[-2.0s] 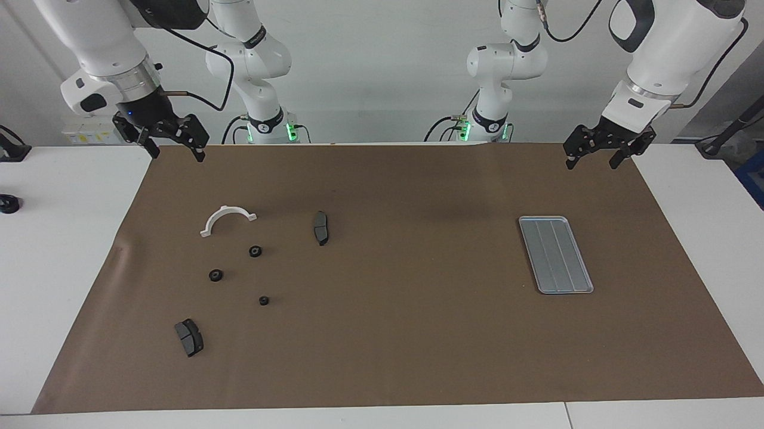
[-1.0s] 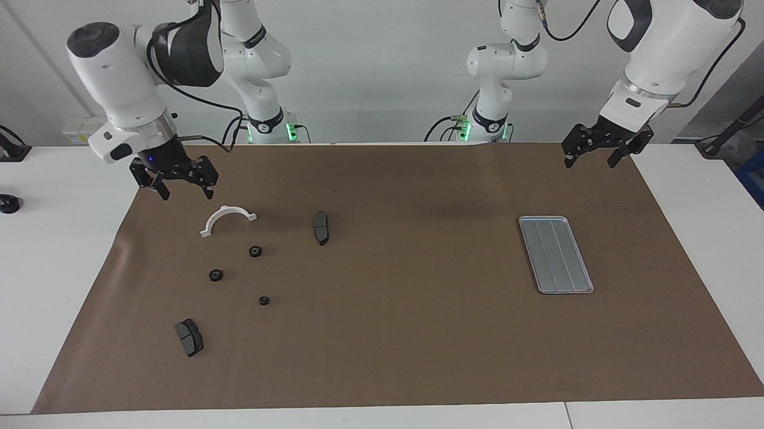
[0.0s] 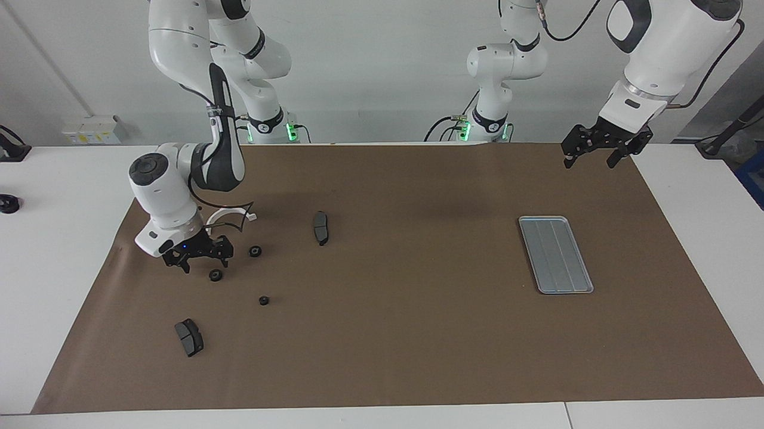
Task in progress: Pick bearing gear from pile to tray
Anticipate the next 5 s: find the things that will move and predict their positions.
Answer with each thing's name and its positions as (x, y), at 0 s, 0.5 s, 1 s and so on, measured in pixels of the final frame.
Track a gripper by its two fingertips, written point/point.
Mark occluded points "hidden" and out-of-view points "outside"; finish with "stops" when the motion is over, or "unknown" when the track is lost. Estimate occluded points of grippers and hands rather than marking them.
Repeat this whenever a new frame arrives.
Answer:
black bearing gear: (216, 275) (216, 275) (216, 275) (216, 275) (290, 258) (344, 250) (395, 248) (404, 258) (403, 263) stops
robot's left gripper: (570, 164)/(610, 163) (570, 164)/(610, 163) (570, 164)/(610, 163) (568, 164)/(609, 163) (568, 164)/(609, 163) (569, 165)/(610, 164) (565, 167)/(604, 166) (562, 167)/(602, 166) (531, 175)/(572, 178) (479, 197)/(518, 203) (430, 228)/(466, 237)
robot's right gripper: (189, 271)/(224, 266) (199, 276)/(228, 271) (208, 277)/(223, 275) (210, 278)/(223, 276) (280, 260)/(293, 261) (358, 247)/(370, 248) (399, 249)/(411, 251) (397, 261)/(411, 263) (368, 263)/(401, 269) (264, 248)/(303, 251) (226, 253)/(262, 241)

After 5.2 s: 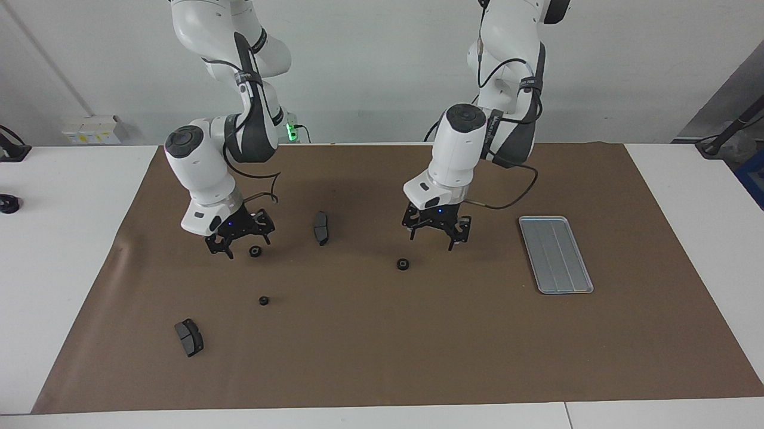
black bearing gear: (402, 265) (402, 265) (402, 265) (402, 265) (430, 253) (481, 239) (530, 237) (546, 236) (559, 235) stops
black bearing gear: (255, 251) (255, 251) (255, 251) (255, 251) (259, 250) (287, 250) (352, 257) (396, 269) (409, 280) stops
robot's left gripper: (414, 239)/(449, 248) (381, 258)/(413, 269) (384, 262)/(414, 272) (387, 262)/(412, 271) (406, 257)/(418, 260) (483, 237)/(496, 239) (530, 239)/(543, 240) (543, 237)/(555, 238) (558, 238)/(570, 238) stops
robot's right gripper: (233, 256)/(267, 243) (238, 254)/(269, 242) (246, 255)/(265, 247) (249, 254)/(262, 249) (251, 252)/(263, 249) (276, 248)/(290, 247) (346, 258)/(359, 259) (395, 270)/(407, 272) (401, 274)/(422, 277) (339, 284)/(375, 289) (259, 292)/(296, 285)

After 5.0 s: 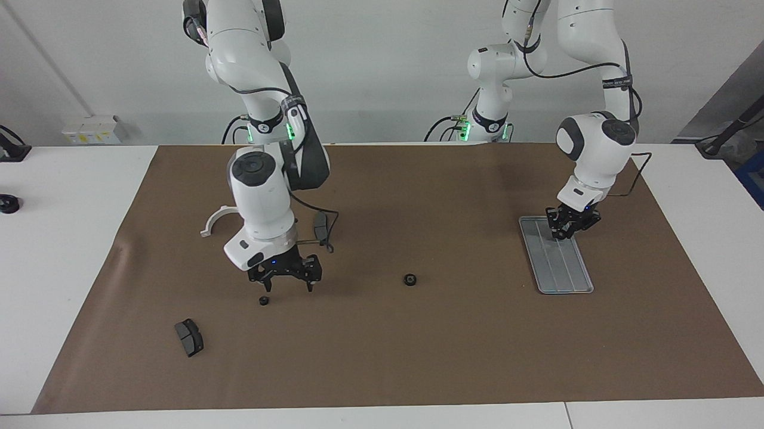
black bearing gear: (409, 280) (409, 280) (409, 280) (409, 280) (409, 280) (409, 280) (409, 280) (409, 280) (426, 279) (466, 273) (525, 269)
small black bearing gear: (264, 300) (264, 300) (264, 300) (264, 300) (264, 300) (263, 297) (272, 291) (278, 287) (295, 280) (339, 264) (382, 262)
robot's left gripper: (554, 237)/(571, 238) (541, 244)/(576, 248) (480, 255)/(516, 264) (422, 265)/(456, 277) (391, 267)/(422, 280) (393, 269)/(423, 281) (397, 275)/(419, 285) (402, 278)/(415, 285) (416, 285)/(428, 290) (479, 269)/(492, 272) (548, 269)/(562, 270)
robot's right gripper: (259, 292)/(297, 286) (257, 299)/(290, 283) (253, 301)/(278, 288) (256, 304)/(272, 294) (261, 302)/(270, 297) (260, 300)/(269, 296) (263, 289)/(272, 288) (273, 289)/(282, 288) (277, 286)/(286, 286) (353, 262)/(362, 262) (394, 263)/(402, 263)

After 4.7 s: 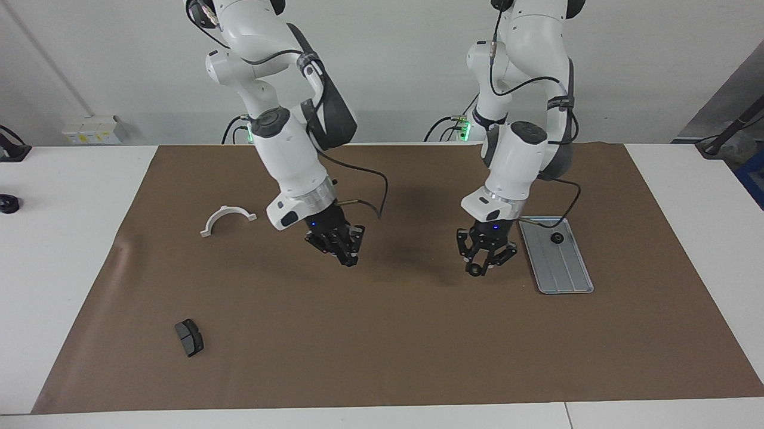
black bearing gear: (475, 271) (548, 268) (566, 267) stops
small black bearing gear: (350, 262) (397, 262) (408, 271) stops
robot's left gripper: (506, 268)/(519, 271) (553, 269)/(566, 269) (564, 269)/(576, 268) (560, 270)/(576, 270) (543, 272)/(578, 274) (487, 270)/(524, 278) (420, 266)/(454, 279) (400, 263)/(432, 277) (399, 266)/(430, 280) (397, 264)/(427, 278) (397, 265)/(422, 276)
robot's right gripper: (373, 261)/(382, 261) (400, 266)/(408, 267) (403, 269)/(420, 270) (349, 282)/(383, 287) (263, 265)/(301, 274) (230, 244)/(267, 253) (166, 211)/(205, 217) (149, 162)/(192, 167) (148, 151)/(189, 155) stops

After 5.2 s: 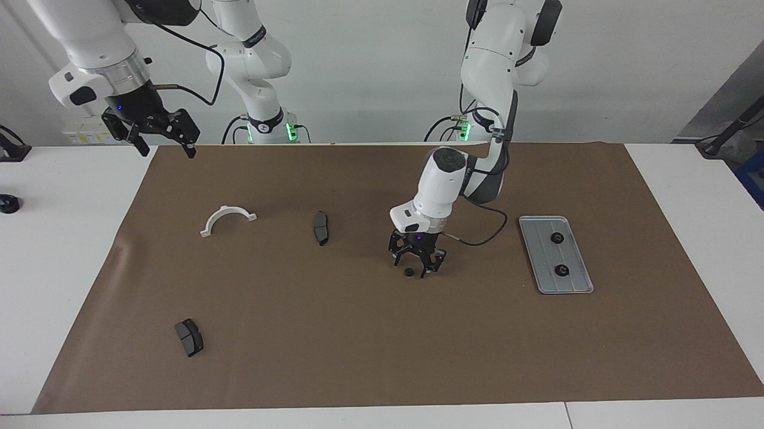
small black bearing gear: (408, 272) (409, 272) (429, 277) (456, 272) (529, 256) (535, 242) stops
robot's left gripper: (397, 265)/(421, 276) (403, 272)/(411, 275) (424, 278)/(432, 281) (492, 263)/(501, 265) (537, 253)/(546, 255) (535, 243)/(543, 244) (535, 241)/(543, 242) (531, 238)/(561, 241) (549, 222)/(585, 228) (573, 195)/(615, 201) (566, 170)/(606, 174)

